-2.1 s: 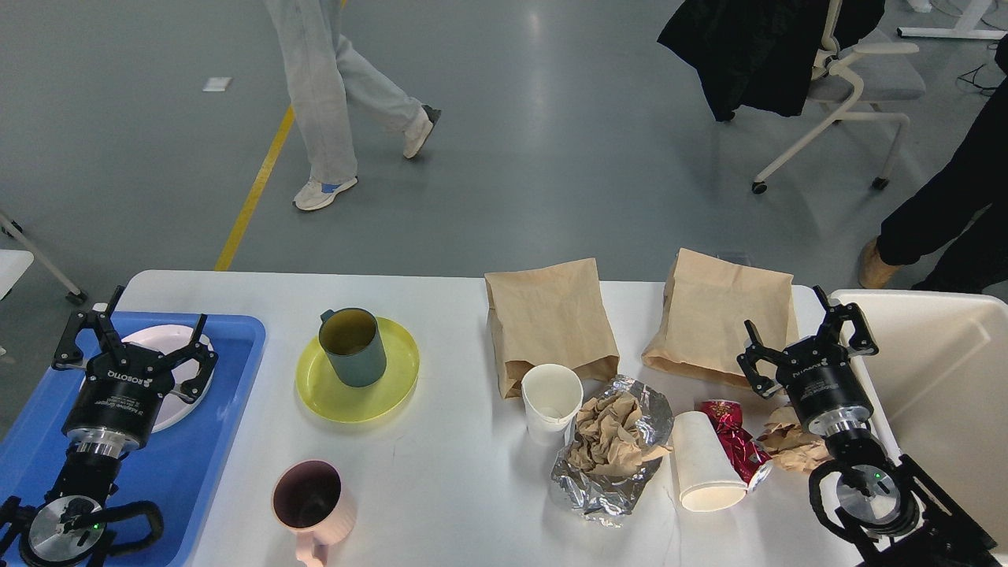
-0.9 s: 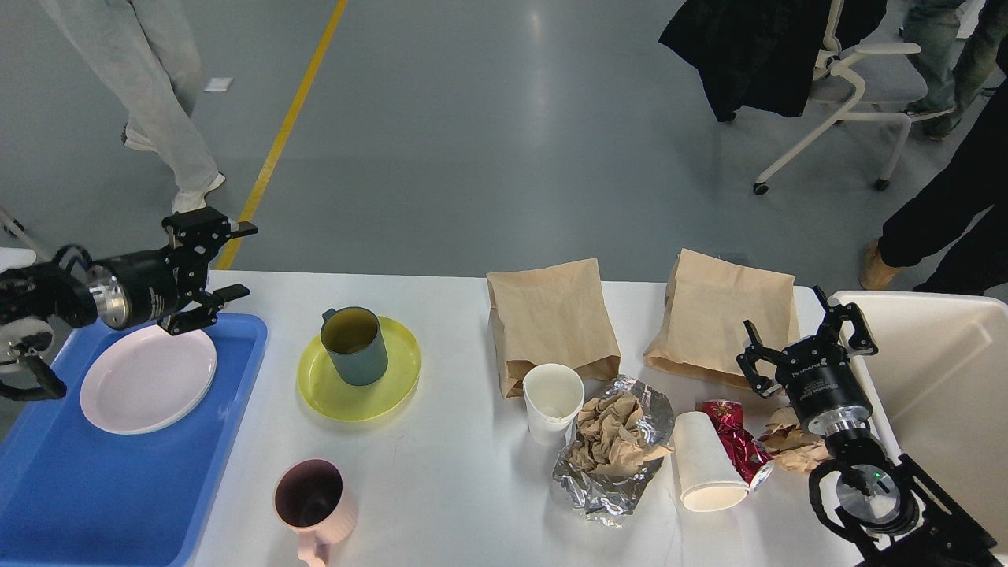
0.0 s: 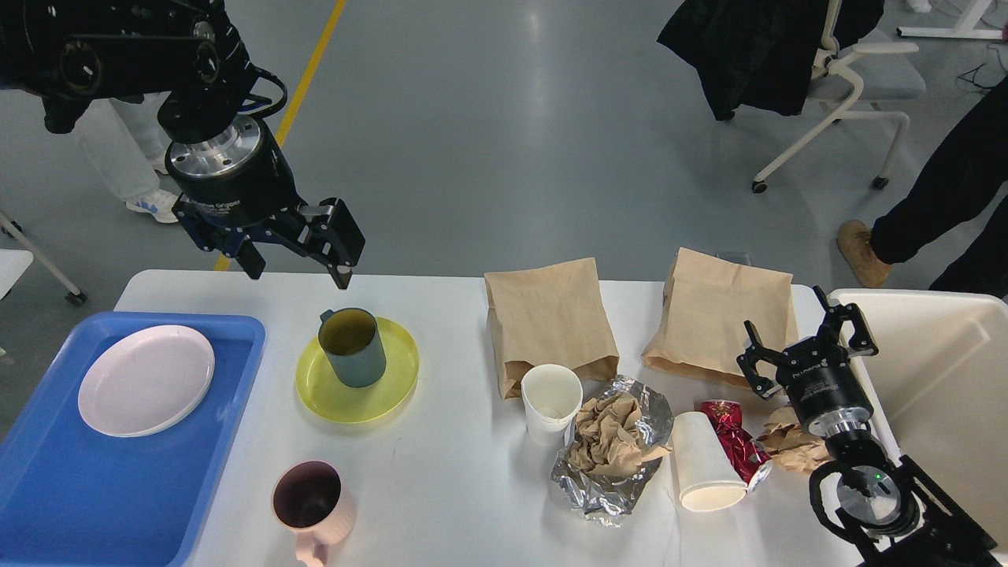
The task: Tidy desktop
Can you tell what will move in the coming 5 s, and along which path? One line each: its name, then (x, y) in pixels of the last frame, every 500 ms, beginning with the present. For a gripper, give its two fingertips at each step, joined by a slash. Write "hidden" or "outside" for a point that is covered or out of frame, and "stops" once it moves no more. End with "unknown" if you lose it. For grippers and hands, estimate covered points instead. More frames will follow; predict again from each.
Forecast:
pink mug: (313, 509) (313, 509) (313, 509) (313, 509) (313, 509) (312, 509) (304, 509) (295, 500) (222, 453) (113, 421) (14, 427)
robot's left gripper: (348, 289)/(266, 282) (326, 295)/(234, 317) (325, 327)/(236, 349) (293, 432)/(216, 456) (306, 488)/(238, 509) (324, 498)/(280, 510) (280, 512)/(280, 512) (272, 512)/(272, 512) (229, 425)/(229, 425) (154, 402)/(154, 402) outside

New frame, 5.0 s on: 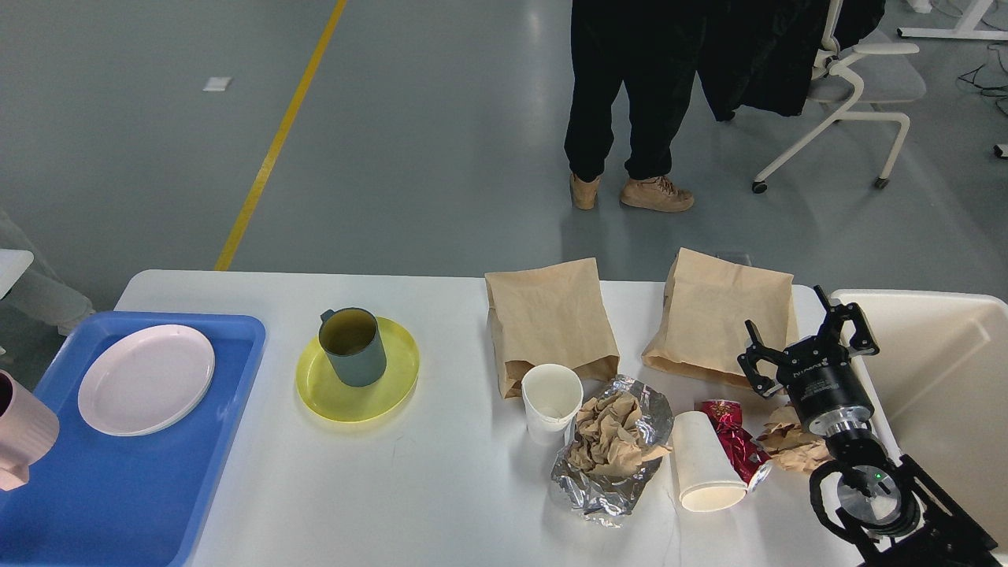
pink mug: (13, 428) (7, 472) (10, 493) (32, 476) stops
robot's left gripper: outside outside outside (25, 454)/outside (1, 467)/outside (106, 382)/(18, 413) (311, 313)/(214, 319) (338, 318)/(245, 341) (315, 290)/(250, 323) (322, 323)/(274, 362) (352, 331)/(311, 371)

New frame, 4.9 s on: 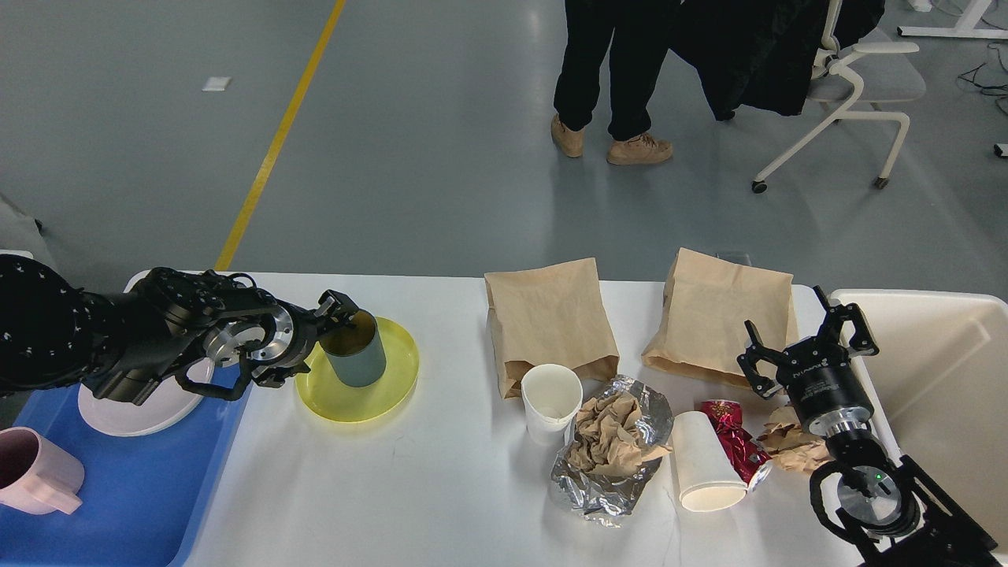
dark teal mug: (353, 346) (353, 346) (356, 348) (353, 358) (354, 359) (327, 353) (294, 350) (252, 364) (191, 412) (161, 444) (131, 475)
robot's left gripper: (348, 328)/(307, 368) (344, 341)/(309, 376) (338, 354)/(316, 374) (327, 378)/(327, 378) (332, 380)/(332, 380) (303, 374)/(303, 374) (260, 363)/(260, 363) (225, 372)/(225, 372) (141, 449)/(141, 449) (88, 513)/(88, 513) (79, 507)/(79, 507)

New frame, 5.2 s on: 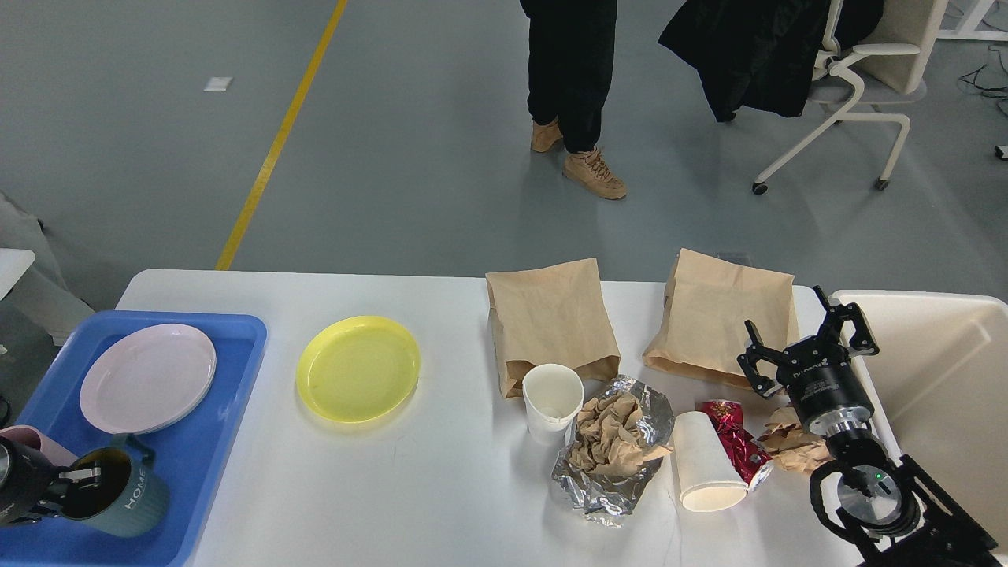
robot's left gripper: (87, 507)/(85, 508) (127, 495)/(55, 524) (125, 502)/(49, 532) (146, 393)/(62, 410) (313, 265)/(218, 277) (315, 302)/(222, 317) (286, 320)/(221, 353) (291, 367)/(248, 412) (310, 371)/(275, 415) (334, 374)/(305, 419) (334, 394)/(320, 415)

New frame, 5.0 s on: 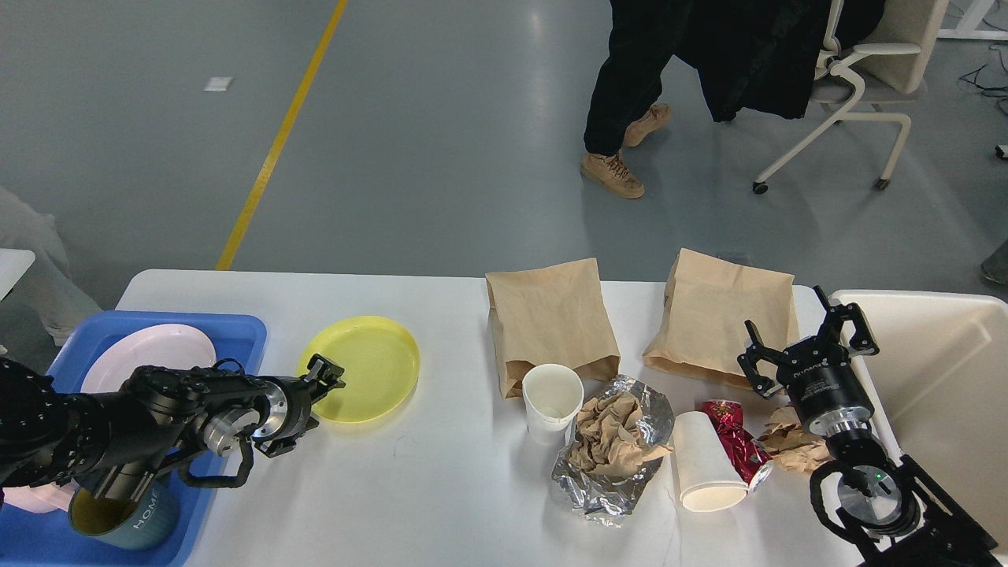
yellow plate: (358, 370) (364, 369) (364, 370) (363, 370) (364, 370) (345, 353) (314, 305) (232, 281) (140, 310) (135, 343) (142, 351)
robot's left gripper: (334, 393)/(319, 415) (340, 410)/(333, 421) (322, 408)/(316, 419) (318, 408)/(311, 418) (319, 415)/(319, 415) (316, 408)/(316, 408) (233, 346)/(233, 346) (147, 327)/(147, 327) (47, 358)/(47, 358) (91, 396)/(91, 396) (87, 399)/(82, 405)

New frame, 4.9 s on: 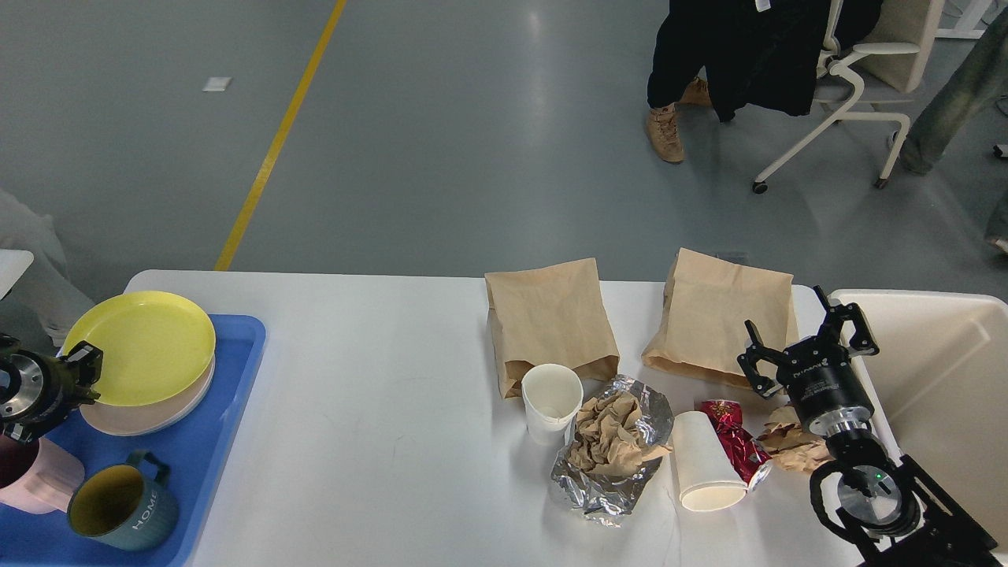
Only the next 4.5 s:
yellow plate: (140, 348) (151, 368) stops
robot's left gripper: (84, 400)/(83, 401) (108, 377)/(68, 426) (95, 284)/(61, 341) (121, 142)/(185, 188) (148, 219)/(226, 239) (149, 249)/(227, 262) (160, 246)/(235, 262) (192, 260)/(262, 279) (210, 256)/(277, 278) (209, 257)/(277, 278)

